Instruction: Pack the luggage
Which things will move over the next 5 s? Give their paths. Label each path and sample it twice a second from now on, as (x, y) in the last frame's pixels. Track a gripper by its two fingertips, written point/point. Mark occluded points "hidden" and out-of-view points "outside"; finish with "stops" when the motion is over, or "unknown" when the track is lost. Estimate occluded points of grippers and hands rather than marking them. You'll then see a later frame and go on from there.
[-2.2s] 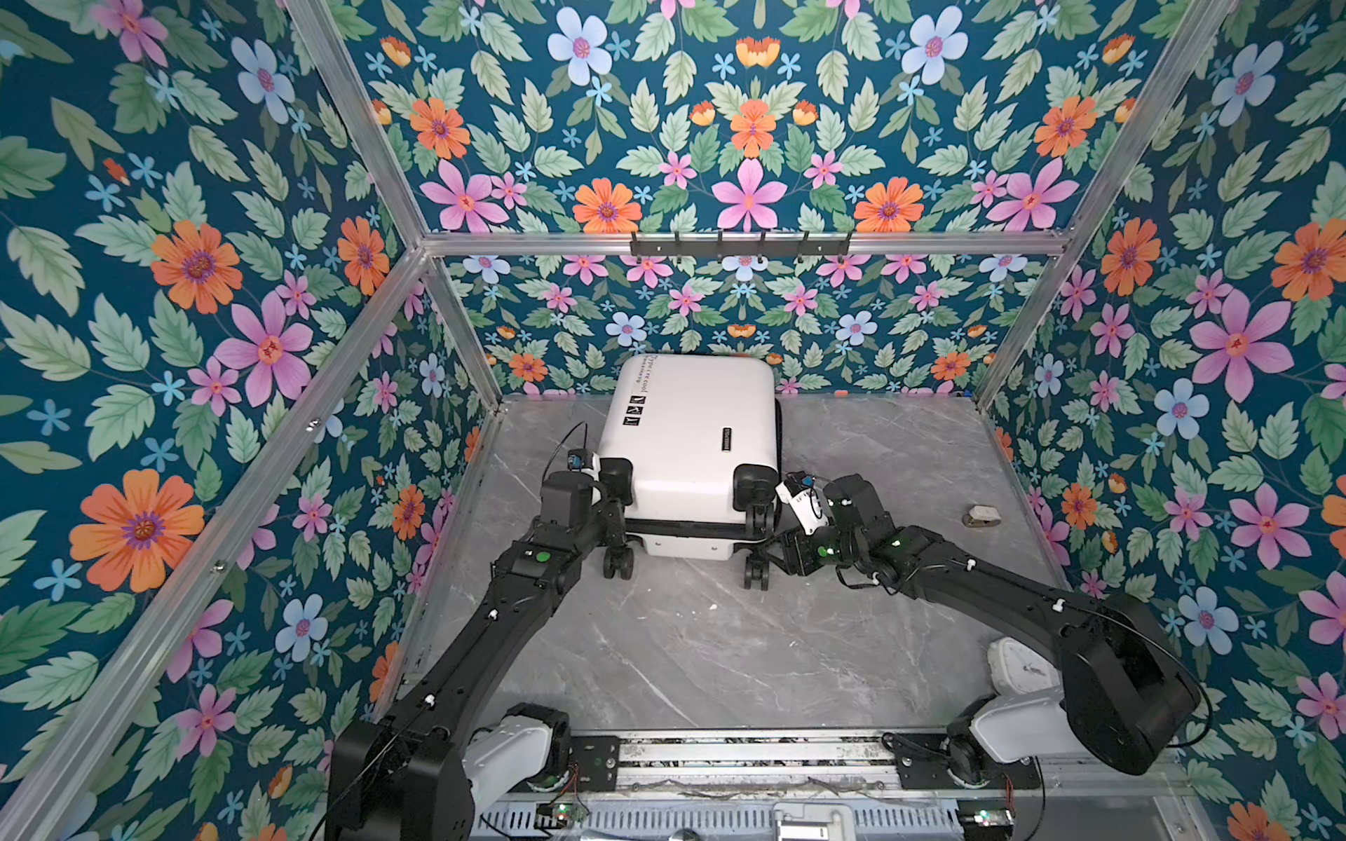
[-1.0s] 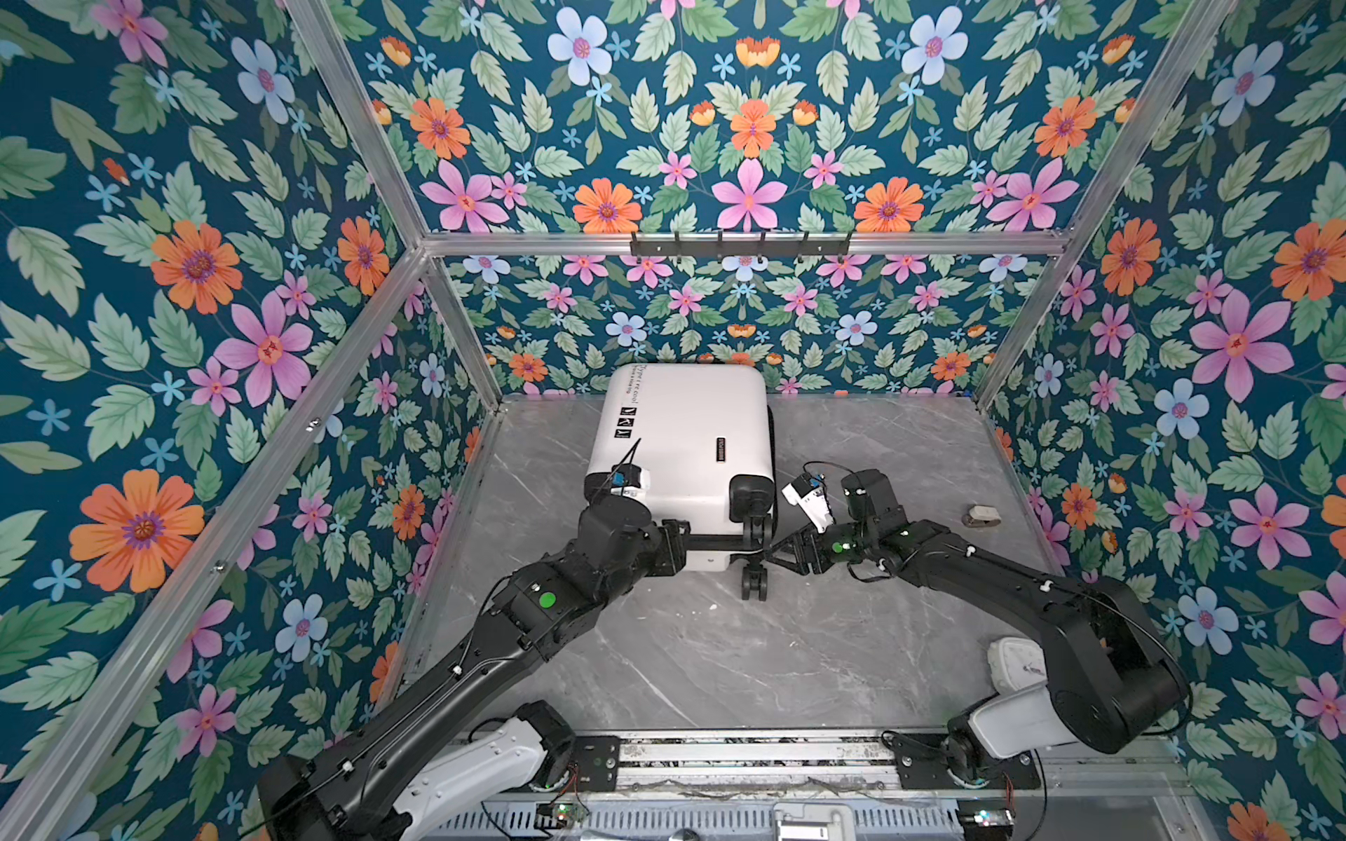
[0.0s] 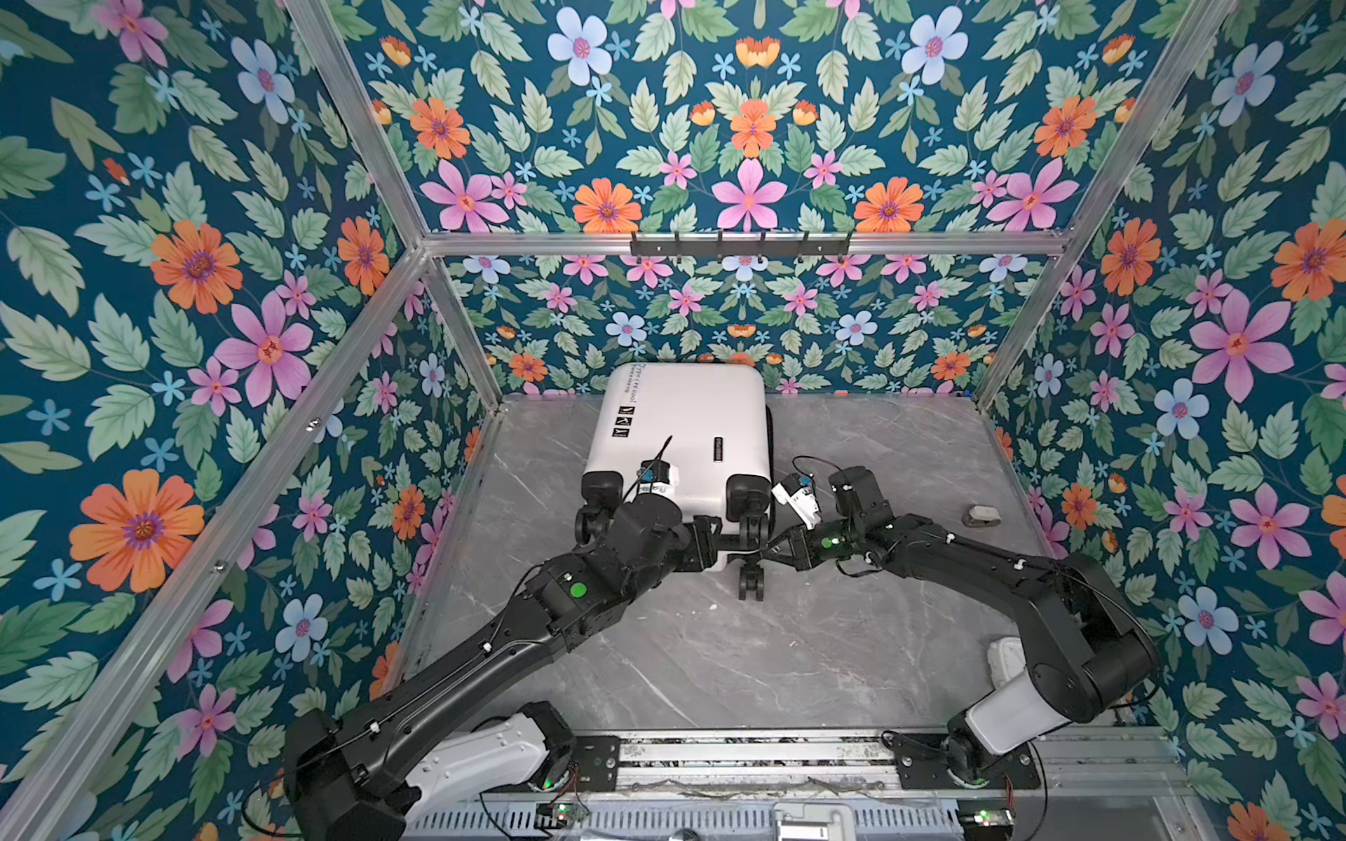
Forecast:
white wheeled suitcase: (677, 467) (676, 467) (675, 467) (674, 467) (672, 468) (670, 470) (667, 471) (667, 473) (669, 473) (661, 477) (654, 481)
robot's left gripper: (687, 526)/(722, 525) (728, 534)/(779, 538) (733, 540)/(778, 546) (741, 539)/(759, 541) (733, 539)/(753, 542) (724, 550)/(744, 554) (722, 555)/(742, 558) (723, 559)/(743, 563) (722, 562)/(742, 566) (720, 563)/(741, 567) (701, 565)/(721, 570)
robot's right gripper: (761, 552)/(762, 552) (757, 556)/(757, 556) (755, 555)/(755, 555) (753, 553)/(753, 553) (764, 546)/(764, 546) (768, 537)/(769, 537) (768, 522)/(769, 522) (773, 505)/(773, 505) (773, 498)/(773, 498) (773, 502)/(779, 502) (781, 512)/(822, 513)

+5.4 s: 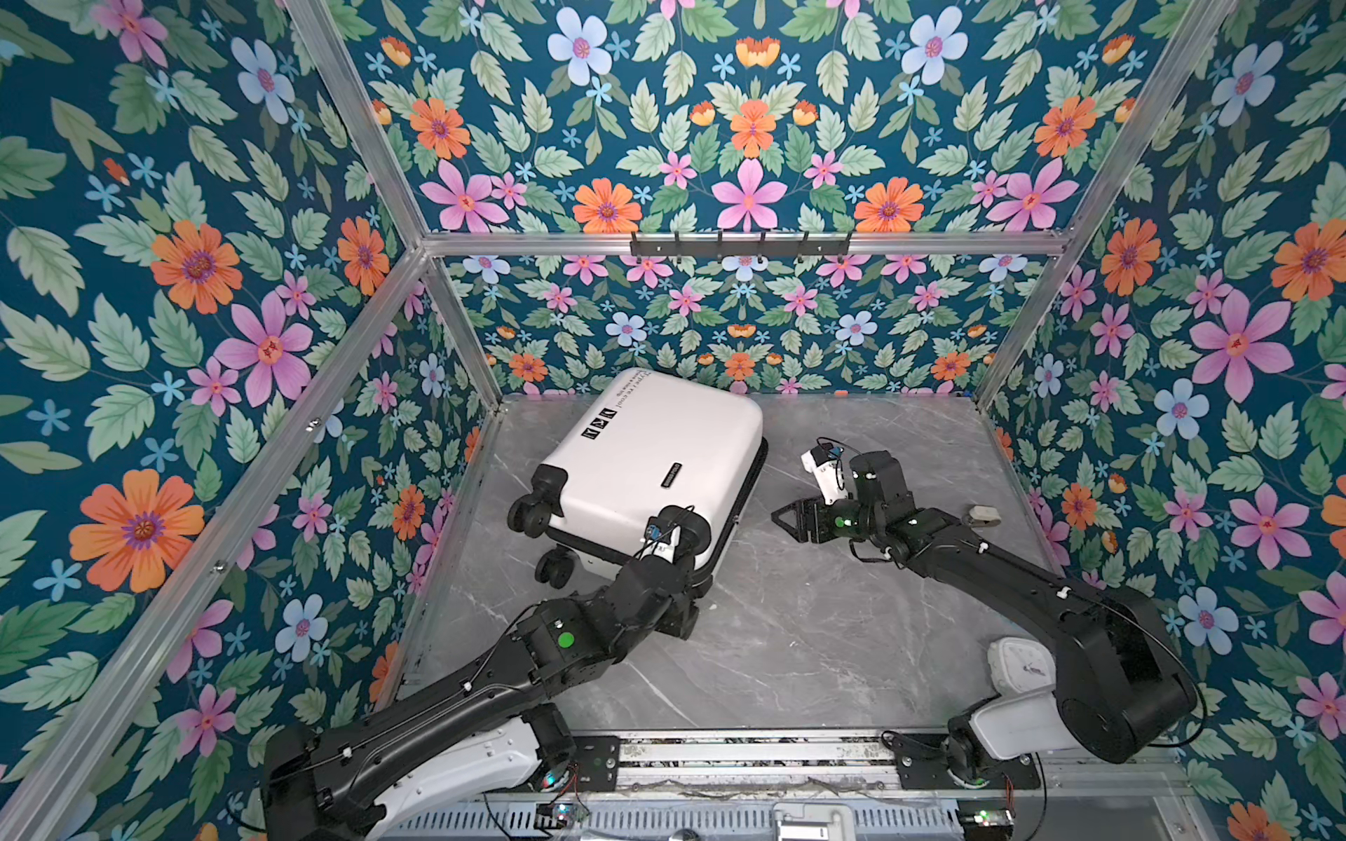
white wheeled suitcase: (648, 484) (643, 486) (637, 488) (632, 490) (630, 490) (640, 490) (660, 491) (679, 492) (691, 494) (698, 497) (688, 502)
robot's left gripper: (669, 576)/(690, 582) (652, 583)/(674, 588) (653, 583)/(675, 588) (654, 583)/(675, 588) (654, 583)/(675, 588) (655, 583)/(676, 587) (679, 583)/(699, 589) (712, 591)/(731, 600) (711, 594)/(729, 604) (701, 598)/(720, 609) (656, 600)/(676, 611)
robot's right gripper: (772, 516)/(798, 510) (731, 536)/(748, 521) (723, 537)/(735, 526) (720, 531)/(728, 525) (719, 530)/(723, 527) (723, 524)/(724, 523) (746, 507)/(747, 507) (781, 509)/(781, 509) (800, 506)/(800, 506) (821, 496)/(821, 496) (827, 495)/(827, 495)

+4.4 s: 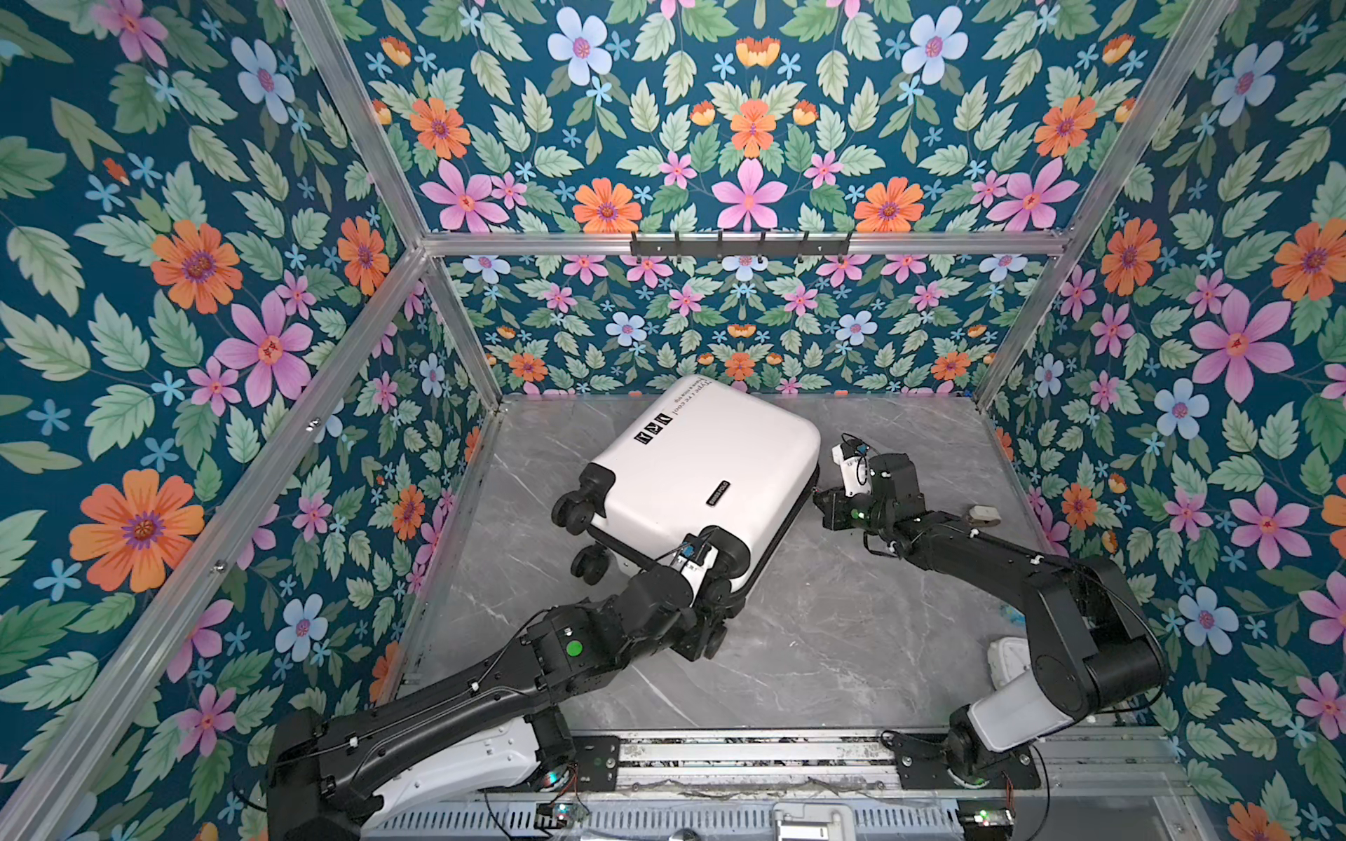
white wheeled suitcase: (700, 496) (690, 501) (656, 505) (589, 498) (642, 494) (743, 503) (761, 505) (761, 505) (754, 501) (731, 490) (730, 490)
robot's left gripper: (704, 598)/(723, 609) (670, 601)/(689, 612) (620, 596)/(641, 603) (626, 584)/(648, 590) (704, 582)/(723, 593) (737, 578)/(782, 620) (620, 450)/(671, 454) (634, 411)/(668, 406) (639, 412)/(672, 407) (643, 417)/(683, 417) (733, 525)/(776, 535)
robot's right gripper: (817, 498)/(817, 498) (828, 495)/(829, 495) (826, 485)/(826, 485) (825, 502)/(826, 502) (830, 506)/(845, 508) (856, 530)/(879, 542) (844, 557)/(861, 569) (829, 596)/(840, 601) (799, 580)/(811, 581) (739, 548)/(763, 541) (867, 440)/(895, 457)

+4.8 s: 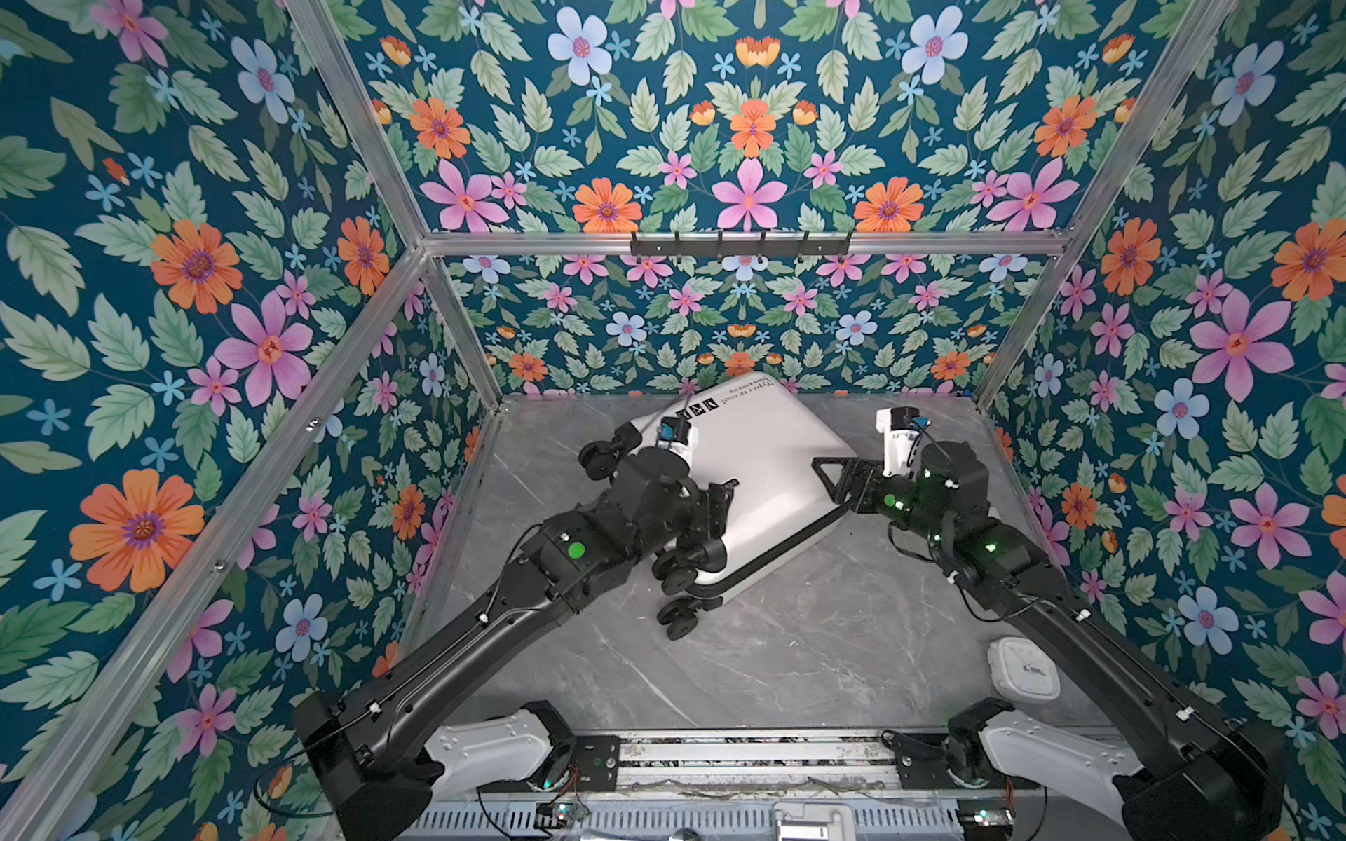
white wheeled suitcase: (730, 490) (730, 490) (699, 479) (669, 469) (663, 467) (663, 467) (667, 471) (696, 467) (713, 471) stops
robot's left gripper: (692, 488)/(733, 494) (742, 551)/(783, 560) (677, 550)/(714, 548) (619, 530)/(661, 520) (618, 530)/(660, 516) (617, 539)/(660, 524) (612, 537)/(655, 521) (633, 502)/(673, 488) (633, 486)/(671, 472) (624, 483)/(660, 470) (583, 523)/(613, 502)
robot's right gripper: (815, 461)/(845, 464) (865, 438)/(885, 461) (820, 474)/(833, 496) (780, 510)/(794, 527) (778, 477)/(787, 489) (765, 477)/(774, 490) (772, 493)/(773, 495) (776, 531)/(777, 534) (754, 570)/(767, 582) (829, 533)/(861, 550) (849, 445)/(870, 468)

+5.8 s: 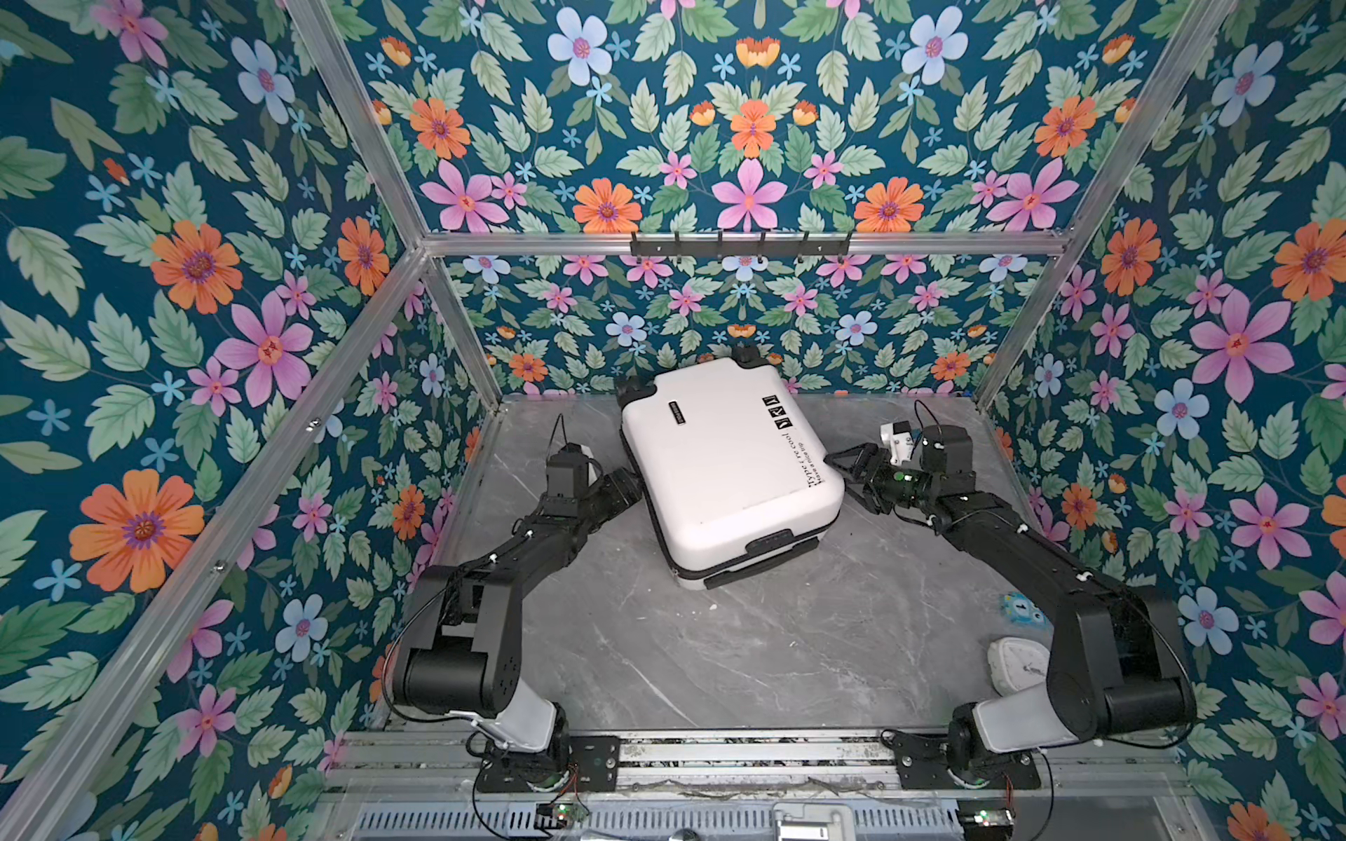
white wheeled suitcase: (730, 465) (758, 465) stops
robot's left gripper: (618, 498)/(645, 479) (644, 482)/(672, 467) (626, 535)/(653, 529) (663, 576)/(681, 580) (675, 573)/(686, 577) (682, 566)/(693, 571) (689, 566)/(697, 570) (689, 566)/(690, 567) (668, 560)/(683, 565) (665, 541)/(682, 542) (663, 546)/(678, 543)
robot's right gripper: (825, 459)/(837, 481) (843, 474)/(864, 498) (865, 489)/(890, 509) (862, 504)/(889, 520) (860, 511)/(887, 528) stops

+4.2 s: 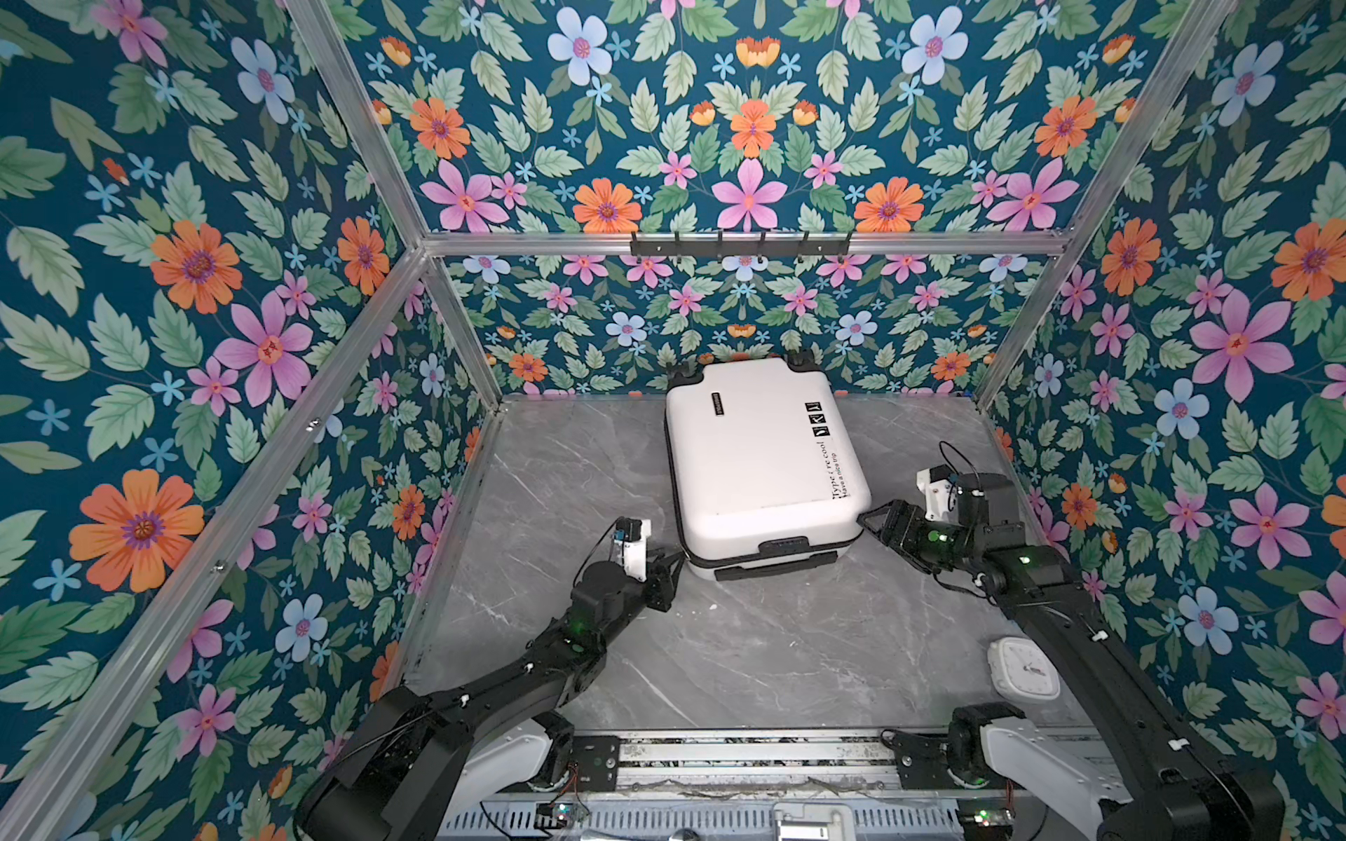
robot's left gripper: (665, 551)/(683, 555) (665, 543)/(682, 542) (660, 555)/(672, 552) (654, 554)/(666, 551) (671, 543)/(676, 539) (675, 546)/(677, 545) (668, 556)/(669, 556) (648, 575)/(667, 565) (657, 568)/(674, 569) (671, 565)/(685, 571) (683, 562)/(694, 569)

